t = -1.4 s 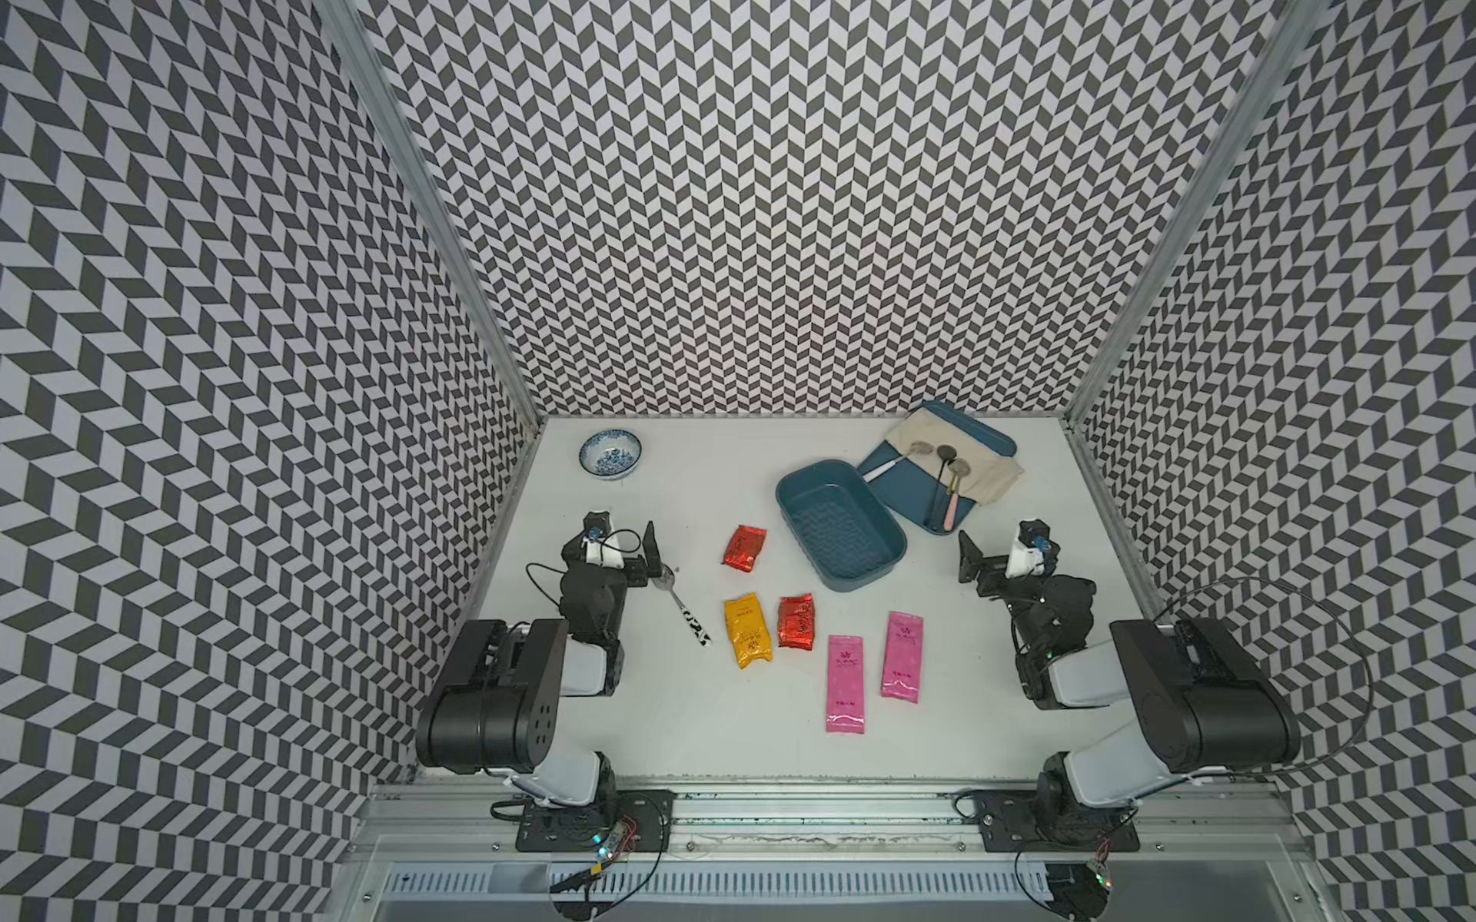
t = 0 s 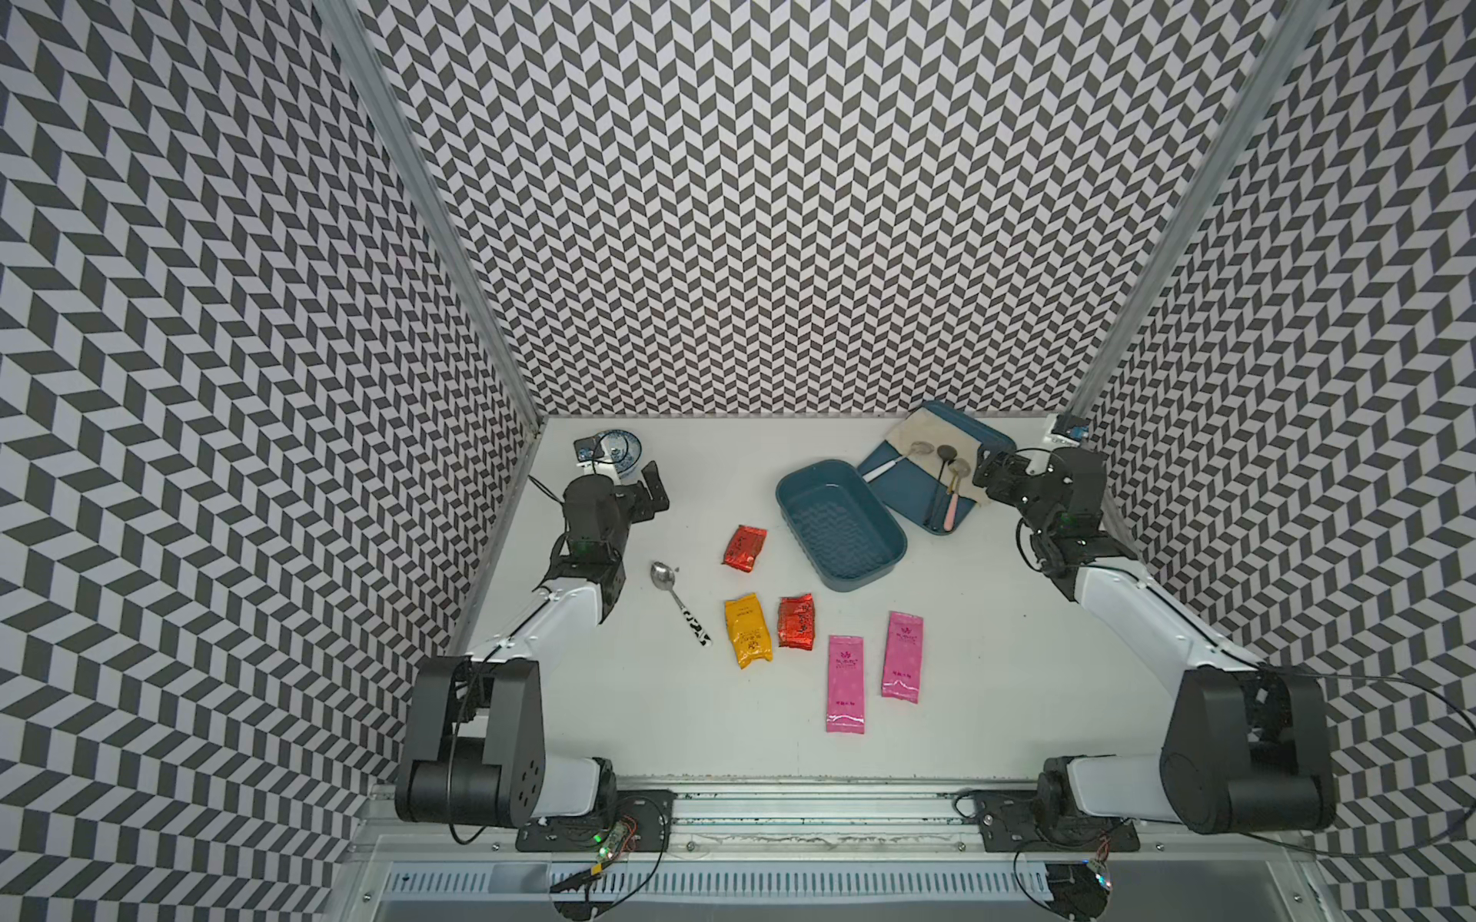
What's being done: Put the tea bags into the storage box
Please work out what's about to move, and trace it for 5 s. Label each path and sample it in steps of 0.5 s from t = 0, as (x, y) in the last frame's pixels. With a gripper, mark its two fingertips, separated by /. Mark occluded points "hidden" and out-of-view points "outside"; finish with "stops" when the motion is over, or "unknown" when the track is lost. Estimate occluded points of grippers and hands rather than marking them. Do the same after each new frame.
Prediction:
pink tea bag: (902, 657) (903, 658) (905, 659) (901, 651) (876, 608) (851, 565) (829, 531) stops
robot's left gripper: (599, 477)/(655, 465) (641, 547)/(692, 533) (655, 550)/(705, 538) (654, 556)/(704, 543) (649, 560)/(700, 546) (650, 560)/(700, 545) (648, 575)/(698, 559) (648, 579)/(698, 561) (654, 585)/(702, 565) (671, 600)/(717, 583) (671, 604)/(716, 587)
robot's right gripper: (978, 448)/(1023, 464) (915, 614)/(960, 627) (905, 640)/(935, 650) (912, 648)/(914, 648) (907, 597)/(909, 597) (852, 518)/(853, 518) (830, 508)/(831, 508) (819, 516)/(829, 516) (843, 526)/(857, 526) (851, 639)/(876, 643) (851, 679)/(873, 684)

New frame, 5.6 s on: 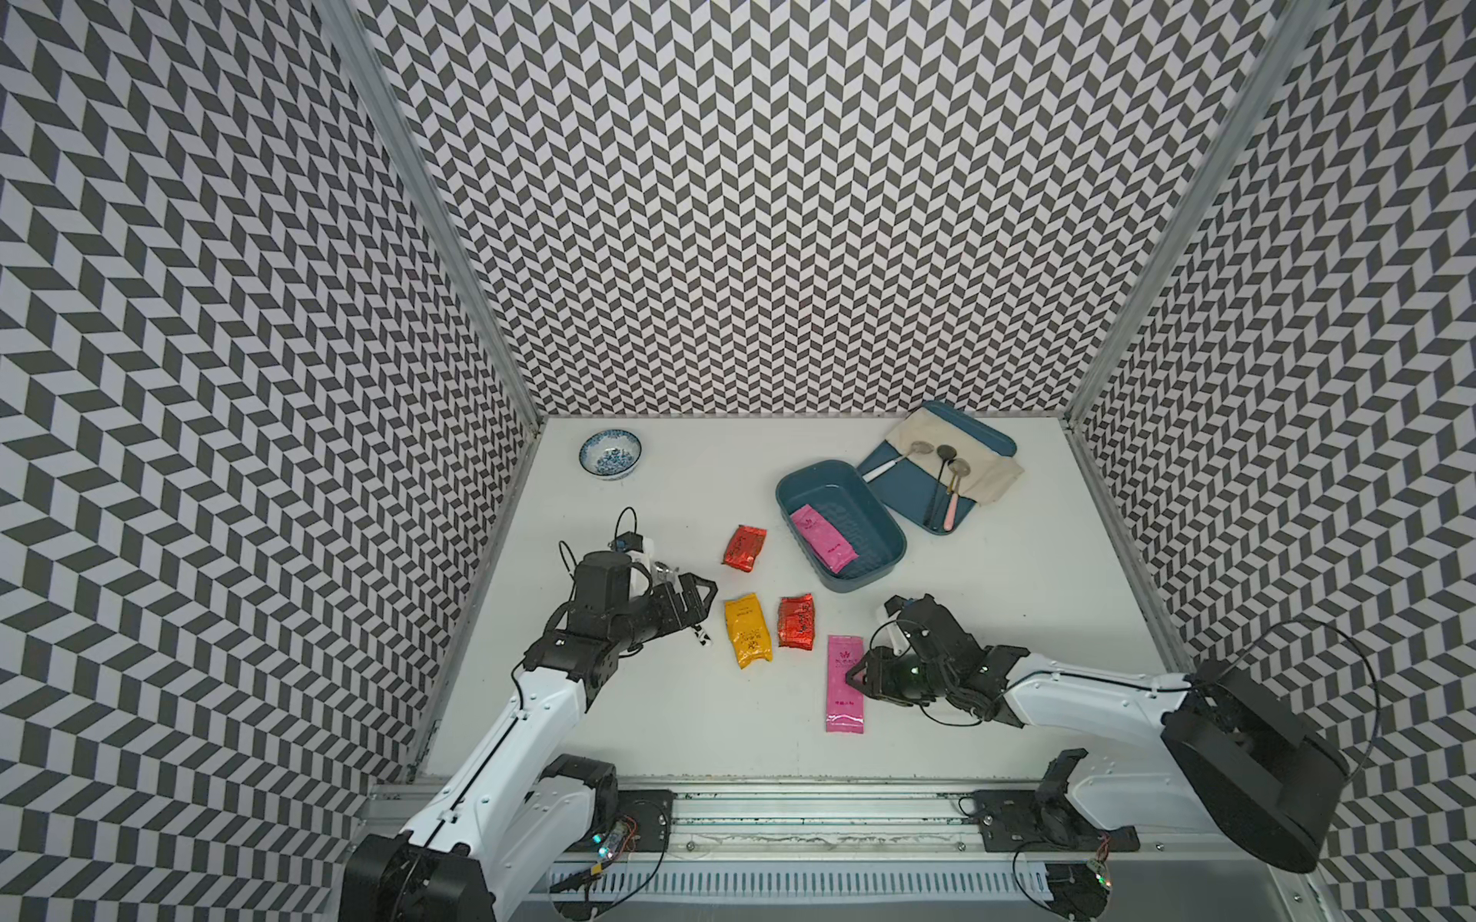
pink tea bag: (846, 685) (841, 672) (839, 574) (835, 535) (824, 530) stops
robot's right gripper: (846, 680)/(861, 685) (850, 680)/(852, 680) (848, 568)/(849, 568) (846, 527)/(847, 527) (830, 522)/(831, 522) (850, 523)/(868, 521) (838, 638)/(863, 640) (811, 648)/(834, 653) (798, 644)/(818, 648) (802, 646)/(807, 647) (802, 636)/(803, 636)

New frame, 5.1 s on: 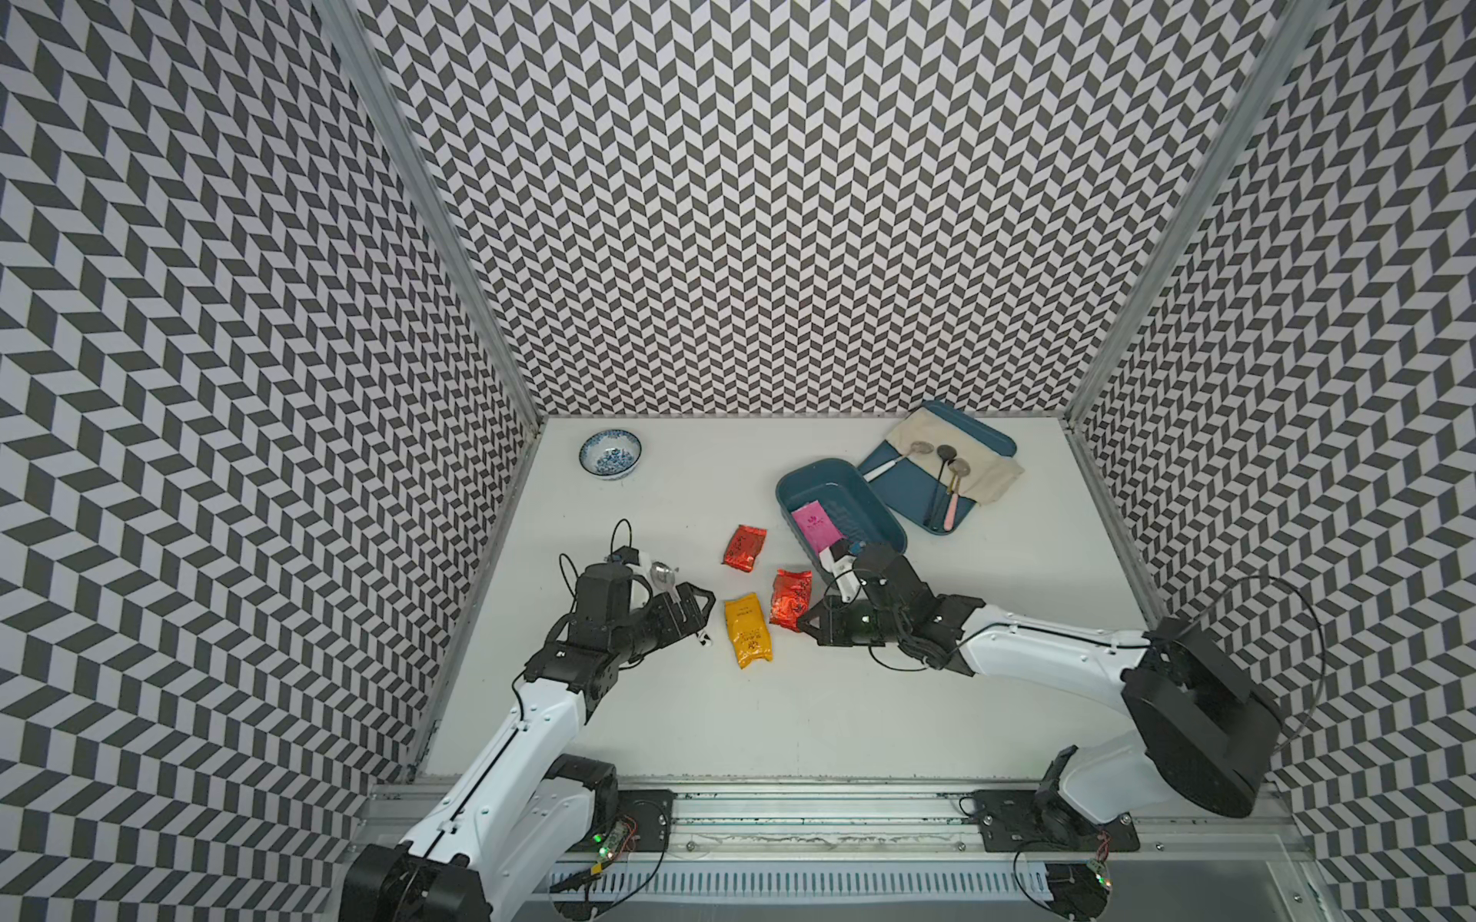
red tea bag: (791, 599) (822, 539) (858, 515) stops
yellow tea bag: (747, 629) (747, 629) (747, 629) (747, 629) (747, 629) (747, 629) (747, 629) (747, 629) (745, 624) (754, 614) (795, 557)
robot's right gripper: (798, 624)/(799, 624) (817, 554)/(818, 553) (874, 532)/(875, 532) (878, 529)/(879, 529) (866, 512)/(885, 507) (785, 621)/(807, 615) (763, 651)/(785, 648) (756, 654)/(773, 651) (759, 652)/(761, 652) (760, 639)/(762, 639) (818, 576)/(819, 575)

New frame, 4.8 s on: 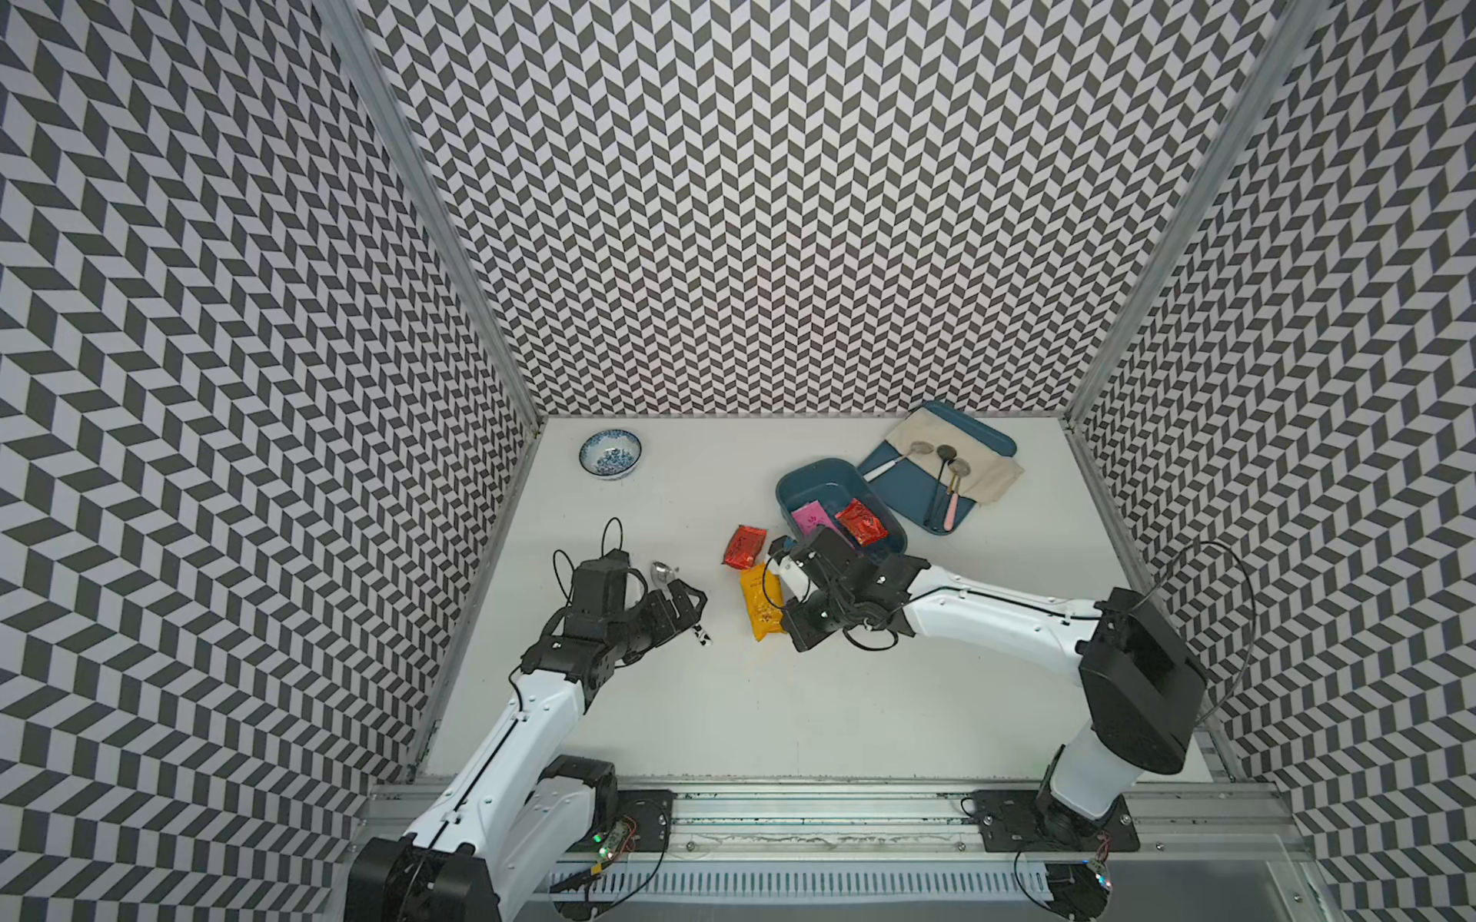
yellow tea bag: (763, 602) (842, 491) (853, 509) stops
red tea bag: (743, 546) (743, 546) (743, 546) (743, 546) (743, 546) (743, 546) (743, 546) (737, 544) (724, 527) (799, 494) (857, 510)
robot's left gripper: (661, 626)/(704, 597) (669, 619)/(710, 592) (672, 619)/(712, 591) (672, 623)/(713, 595) (648, 600)/(689, 569) (625, 583)/(669, 552) (607, 593)/(653, 559) (605, 598)/(651, 564) (608, 603)/(654, 569) (630, 595)/(673, 565) (635, 594)/(677, 564)
robot's right gripper: (786, 622)/(787, 621) (855, 513)/(856, 513) (871, 520)/(873, 519) (857, 519)/(874, 510) (803, 518)/(826, 517) (751, 557)/(772, 561) (743, 564)/(763, 570) (742, 564)/(744, 564) (733, 547)/(734, 547) (808, 511)/(809, 511) (880, 528)/(881, 528)

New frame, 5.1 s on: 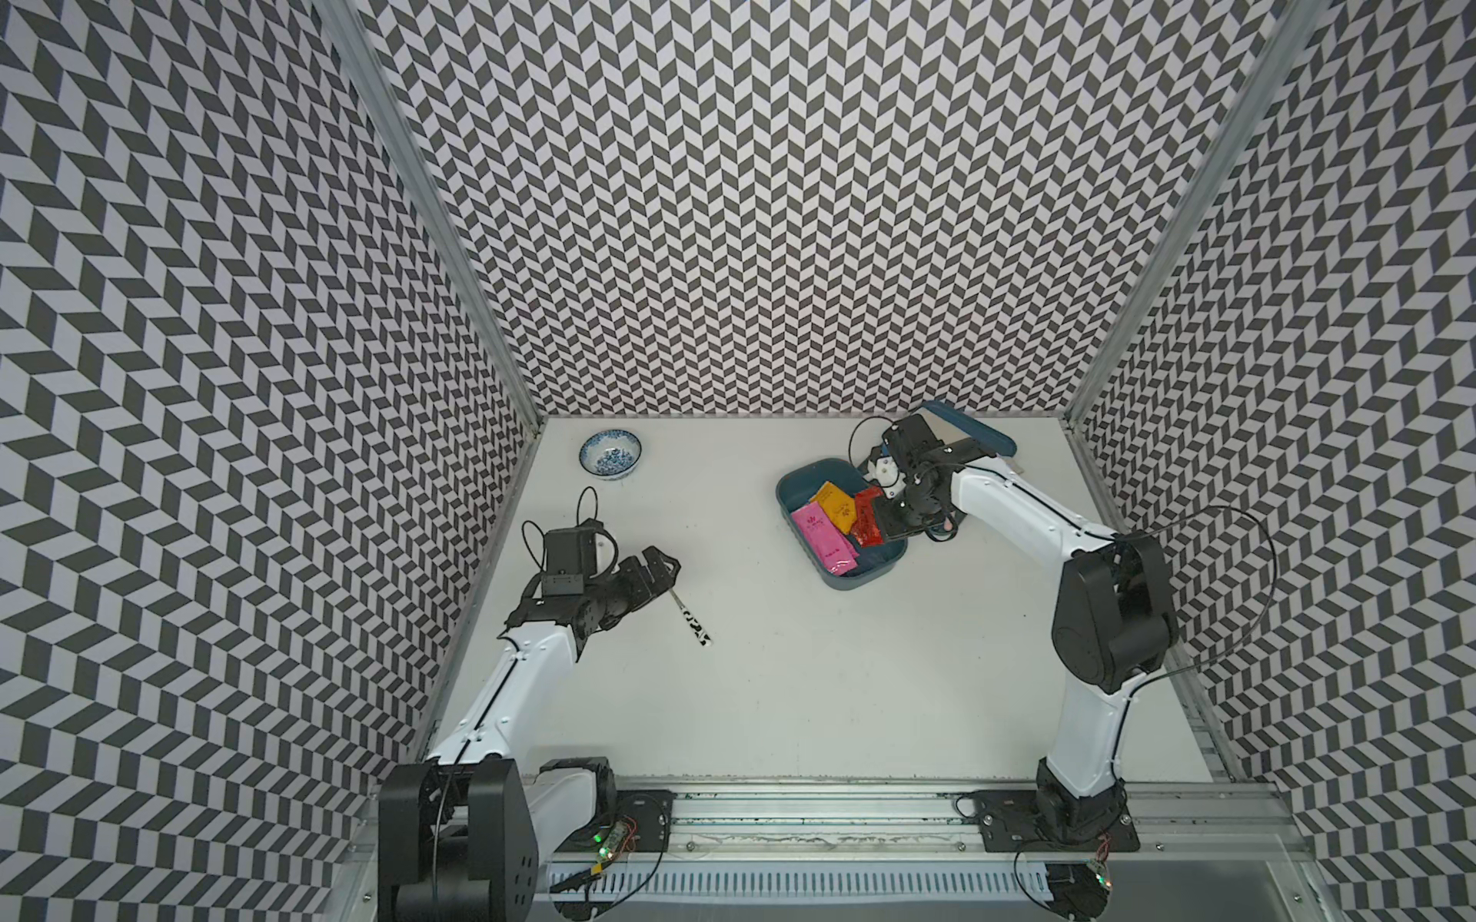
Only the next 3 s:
robot's left gripper: (635, 594)/(677, 564) (635, 595)/(677, 566) (616, 577)/(662, 551) (582, 514)/(637, 503) (576, 539)/(633, 532) (591, 535)/(650, 530) (578, 534)/(637, 524)
robot's right gripper: (885, 531)/(887, 530) (876, 547)/(890, 541) (908, 491)/(931, 485) (992, 501)/(1016, 505) (989, 514)/(1016, 517) (973, 521)/(1032, 523) (972, 522)/(1031, 524)

